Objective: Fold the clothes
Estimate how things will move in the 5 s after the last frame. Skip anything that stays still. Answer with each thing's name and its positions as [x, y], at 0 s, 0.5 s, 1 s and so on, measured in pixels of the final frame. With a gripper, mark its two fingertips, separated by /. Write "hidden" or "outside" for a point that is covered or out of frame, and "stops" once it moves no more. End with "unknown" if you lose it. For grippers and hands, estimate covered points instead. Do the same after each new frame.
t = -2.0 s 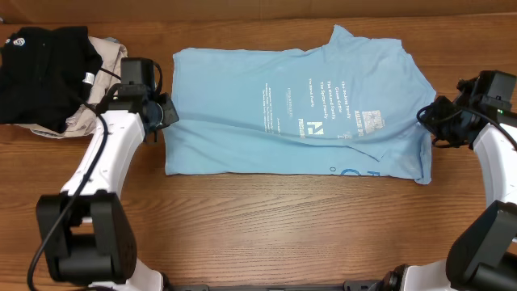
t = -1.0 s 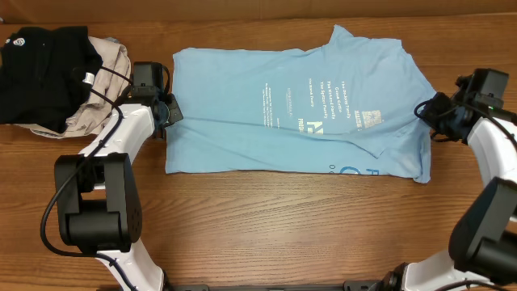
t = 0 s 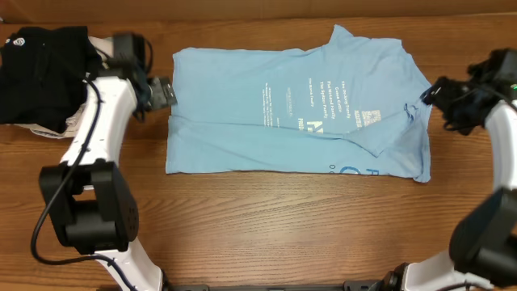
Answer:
light blue T-shirt: [302, 109] [302, 109] [302, 109] [302, 109] [302, 109] [302, 109] [302, 110] [301, 110] [298, 122] [295, 137] [294, 143]
robot's left gripper: [128, 109]/[166, 98] [118, 126]/[163, 115] [140, 160]/[178, 144] [158, 180]/[183, 166] [162, 185]/[186, 171] [174, 176]/[174, 176] [174, 175]/[174, 175] [173, 173]/[173, 173] [155, 180]/[155, 180] [149, 187]/[149, 187] [131, 197]/[161, 189]
robot's right gripper: [423, 94]/[450, 115] [425, 124]/[458, 156] [398, 163]/[425, 193] [393, 171]/[417, 197] [396, 170]/[418, 194] [405, 174]/[418, 187] [402, 175]/[410, 184] [415, 172]/[419, 177] [422, 195]/[422, 195] [425, 207]/[425, 207] [420, 208]/[427, 216]

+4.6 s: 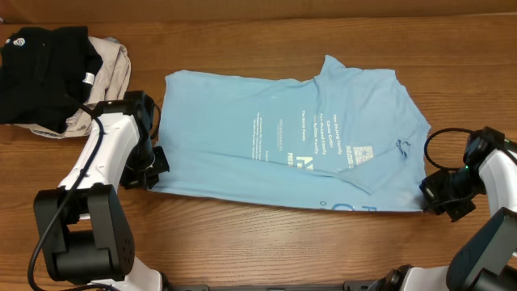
robot's left gripper: [148, 189]/[149, 189] [129, 197]/[163, 189] [126, 158]/[168, 149] [150, 42]/[190, 41] [168, 68]/[200, 67] [178, 76]/[194, 76] [176, 78]/[191, 78] [164, 75]/[194, 74] [161, 78]/[187, 74] [166, 80]/[183, 77] [169, 84]/[180, 82]
robot's right gripper: [424, 210]/[424, 210] [418, 203]/[431, 219] [421, 158]/[445, 186] [386, 62]/[421, 76] [378, 72]/[413, 85] [378, 72]/[412, 85] stops

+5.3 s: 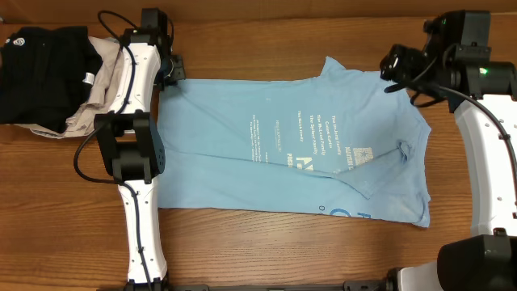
light blue T-shirt: [293, 145] [293, 145] [293, 145] [293, 145] [293, 145] [291, 147] [289, 148] [289, 148] [287, 149] [287, 157] [288, 165]
robot's left gripper: [173, 84]/[174, 84] [176, 84]/[176, 84] [176, 84]/[176, 84] [176, 84]/[176, 84] [176, 84]/[176, 84] [167, 76]/[167, 76] [159, 78]/[160, 78] [167, 82]/[167, 82] [162, 79]/[162, 79] [151, 78]/[151, 78] [159, 127]/[160, 127]
robot's right gripper: [381, 63]/[413, 74] [369, 46]/[397, 54] [368, 68]/[393, 76] [378, 67]/[399, 74] [380, 70]/[384, 72] [393, 60]/[393, 60] [399, 91]/[399, 91] [417, 105]/[417, 105] [413, 108]/[413, 108] [415, 99]/[415, 99] [399, 144]/[399, 144]

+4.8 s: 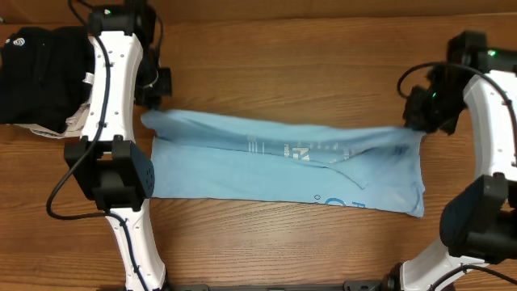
light blue T-shirt: [287, 163] [289, 167] [291, 170] [291, 170] [291, 170] [291, 170] [291, 170] [285, 166] [280, 162] [295, 165] [307, 168]
robot's left gripper: [156, 112]/[156, 112] [166, 151]/[166, 151] [160, 148]/[179, 147] [149, 144]/[186, 139] [136, 131]/[175, 126] [143, 167]/[177, 162] [159, 167]/[173, 166] [167, 157]/[167, 157] [157, 135]/[157, 135] [213, 140]/[213, 140] [253, 131]/[253, 131]
robot's right gripper: [405, 128]/[406, 128] [396, 169]/[396, 170] [389, 169]/[407, 181] [398, 136]/[420, 151] [396, 133]/[423, 148] [390, 132]/[417, 146] [391, 127]/[417, 141] [391, 122]/[417, 136] stops

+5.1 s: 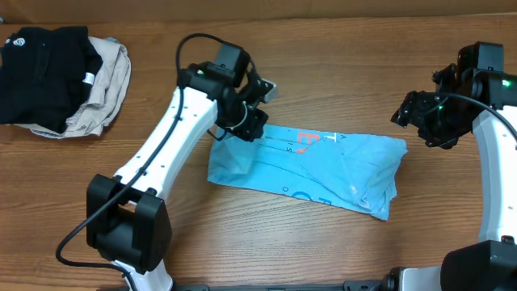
robot's left gripper: [259, 134]/[259, 134] [274, 133]/[275, 133] [280, 128]/[300, 141] [267, 131]/[294, 147] [261, 151]/[261, 151] [270, 162]/[270, 162] [287, 154]/[287, 154] [288, 166]/[288, 166] [325, 166]/[325, 166] [261, 113]/[266, 114] [272, 132]/[280, 134]
robot's right gripper: [391, 120]/[418, 134] [392, 120]/[418, 134] [392, 120]/[419, 134] [392, 120]/[419, 134] [392, 120]/[419, 134] [392, 121]/[419, 135] [393, 121]/[420, 134] [396, 122]/[424, 135] [397, 120]/[426, 134] stops

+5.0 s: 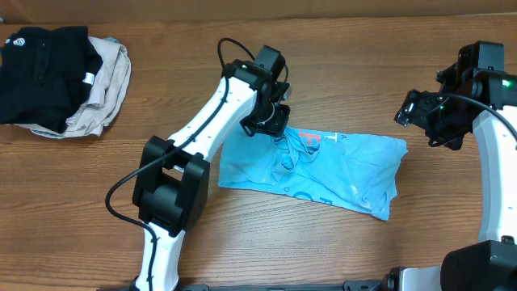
robot's left gripper: [272, 132]/[280, 134] [268, 134]/[275, 135] [274, 140]/[274, 140] [303, 123]/[303, 123] [317, 139]/[347, 155] [261, 132]/[281, 143] [279, 166]/[295, 184] [295, 180]/[295, 181] [301, 186]/[308, 196] [292, 129]/[322, 152] [241, 66]/[277, 79]
robot's right gripper: [395, 119]/[428, 135] [395, 121]/[428, 136] [395, 120]/[428, 135] [395, 119]/[428, 135] [395, 119]/[428, 135] [395, 118]/[428, 135] [395, 119]/[428, 135] [395, 118]/[428, 135] [396, 116]/[428, 132] [401, 121]/[435, 141] [382, 154]/[409, 171]

